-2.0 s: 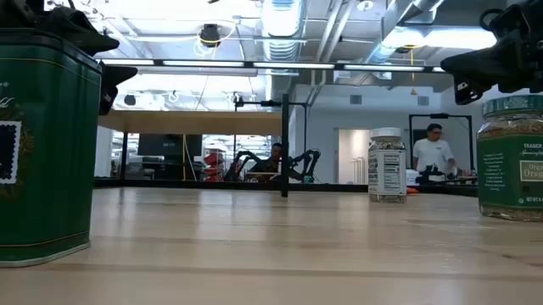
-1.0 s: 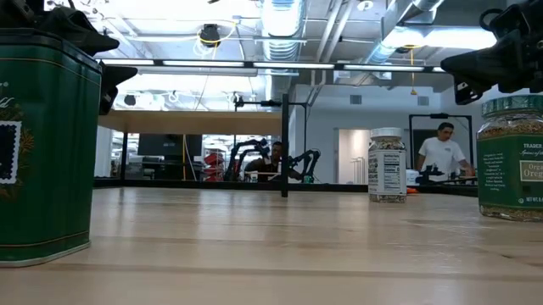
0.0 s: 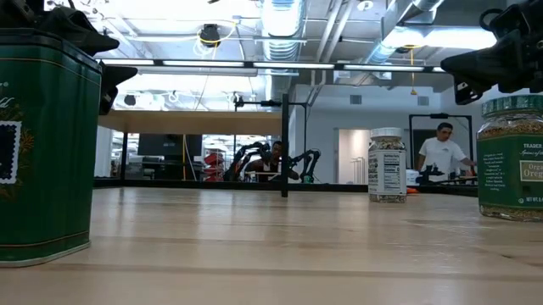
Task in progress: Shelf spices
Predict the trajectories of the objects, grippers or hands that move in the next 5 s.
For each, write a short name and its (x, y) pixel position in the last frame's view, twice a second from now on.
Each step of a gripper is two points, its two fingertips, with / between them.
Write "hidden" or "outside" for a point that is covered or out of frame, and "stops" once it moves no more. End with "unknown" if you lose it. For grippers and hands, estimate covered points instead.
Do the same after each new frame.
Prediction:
robot's left gripper: (135, 77)/(119, 53) (135, 77)/(119, 53) (137, 57)/(120, 30) outside outside outside outside outside outside outside (71, 78)/(53, 61)
robot's right gripper: (443, 67)/(441, 69) (443, 67)/(441, 69) (443, 67)/(441, 69) (447, 19)/(445, 21) outside outside outside outside outside outside outside

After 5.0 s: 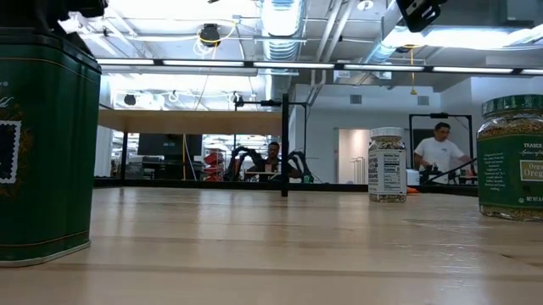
robot's left gripper: (71, 78)/(53, 61) (49, 101)/(25, 88) (58, 107)/(35, 97) (39, 122)/(2, 110) (47, 139)/(15, 135) (57, 136)/(29, 134) (64, 133)/(37, 130) (65, 133)/(38, 130) (57, 166)/(29, 167) (58, 174)/(31, 175) (42, 148)/(14, 140)

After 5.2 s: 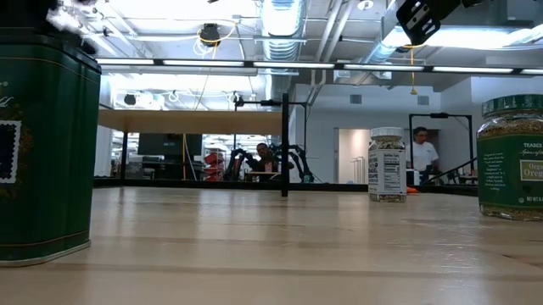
small glass jar of orange spice: hidden (98, 24) (116, 31) (135, 44) (149, 65) (163, 89) (170, 96) stops
robot's left gripper: (64, 82)/(37, 67) (114, 23)/(114, 17) (118, 36)/(117, 30) (136, 51)/(133, 44) (155, 67)/(148, 60) (168, 97)/(160, 93) (177, 100)/(168, 94) (176, 96)/(167, 89) (175, 61)/(168, 50) outside (104, 5)/outside
robot's right gripper: outside outside outside outside/(395, 2) outside/(395, 2) outside/(395, 2) outside/(395, 3) outside/(395, 2) outside/(395, 2) (384, 11)/(382, 14) (374, 21)/(373, 24)

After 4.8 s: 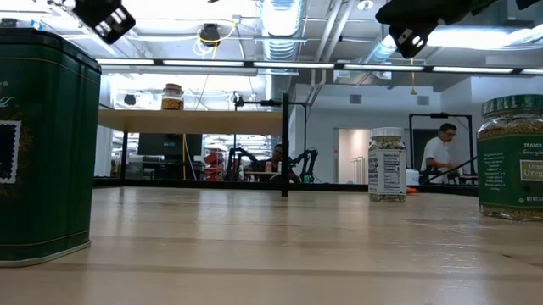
robot's left gripper: (103, 2)/outside (115, 21)/outside (115, 10)/outside (108, 7)/outside (102, 8)/outside (55, 30)/outside (31, 10)/outside (30, 11)/outside outside (80, 20)/outside (78, 29)/outside
robot's right gripper: (379, 16)/(377, 19) (373, 60)/(372, 62) (377, 80)/(376, 82) (381, 87)/(380, 89) (390, 77)/(383, 87) (405, 68)/(393, 83) (411, 42)/(396, 60) (479, 2)/(447, 33) outside/(457, 29) stops

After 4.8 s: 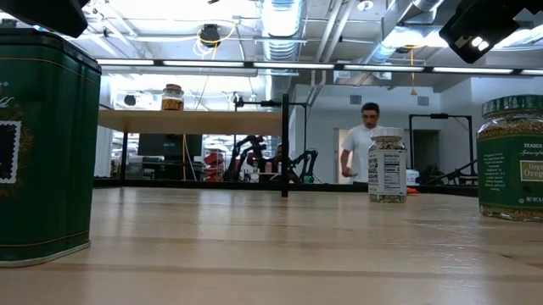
green black pepper tin: (44, 147) (44, 147) (44, 147) (93, 83) (141, 19) (176, 13) (208, 20) (225, 25) (238, 28) (241, 26) (245, 24)
robot's left gripper: (81, 23)/outside (64, 80)/outside (87, 118)/outside (45, 117)/outside outside outside (214, 3)/(213, 4) (229, 7)/(229, 9) (237, 16)/(238, 18) (238, 16)/(239, 17) (222, 0)/(226, 10)
robot's right gripper: outside/(456, 30) outside/(457, 32) (491, 2)/(458, 35) (487, 4)/(455, 36) outside/(400, 22) outside outside/(261, 1) (245, 19)/(241, 18) (241, 7)/(235, 7) (240, 8)/(237, 8) (249, 18)/(247, 22)

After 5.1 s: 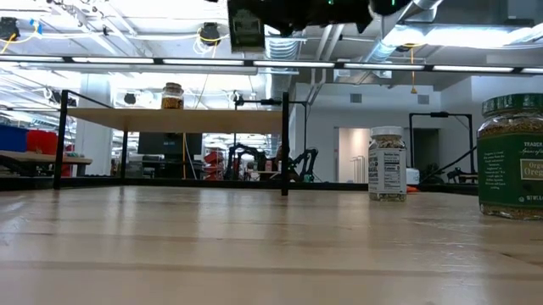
green black pepper tin: (246, 24) (232, 49) (226, 70) (246, 82) (260, 86) stops
robot's left gripper: outside outside outside outside outside outside outside outside outside (179, 1)/outside (180, 2)/outside
robot's right gripper: (249, 7)/(247, 12) (233, 41)/(232, 47) (228, 60)/(228, 66) (248, 67)/(248, 73) (262, 67)/(263, 71) (261, 79)/(263, 83) (261, 79)/(265, 88) (275, 61)/(276, 71) (341, 60)/(333, 69) (388, 98)/(377, 108) (395, 125)/(388, 130)

